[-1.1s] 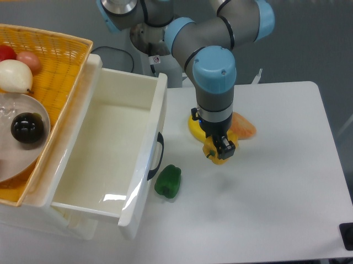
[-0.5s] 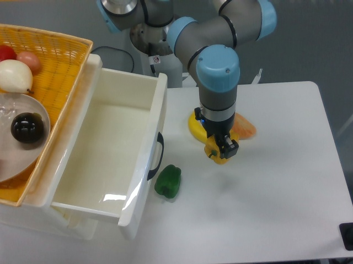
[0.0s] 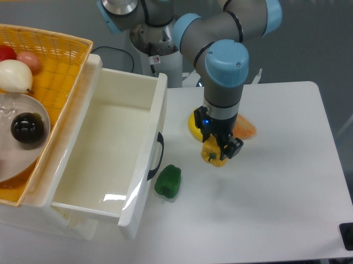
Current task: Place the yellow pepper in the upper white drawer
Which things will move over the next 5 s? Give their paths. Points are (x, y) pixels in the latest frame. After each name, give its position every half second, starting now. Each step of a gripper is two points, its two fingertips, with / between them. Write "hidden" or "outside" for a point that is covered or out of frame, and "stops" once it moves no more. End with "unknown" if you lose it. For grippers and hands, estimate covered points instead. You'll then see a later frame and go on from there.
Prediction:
yellow bell pepper: (216, 151) (212, 144) (199, 123) (178, 114) (150, 111) (129, 113) (120, 117) (119, 119) (121, 127) (127, 157) (128, 159)
gripper: (218, 154)/(209, 145) (218, 148)/(205, 142) (207, 125)/(193, 119) (185, 117)/(170, 111) (155, 114)/(139, 107) (135, 117)/(120, 110) (126, 122)/(111, 114) (126, 124)/(109, 114) (130, 127)/(106, 113) (135, 126)/(103, 107) (149, 130)/(116, 111)

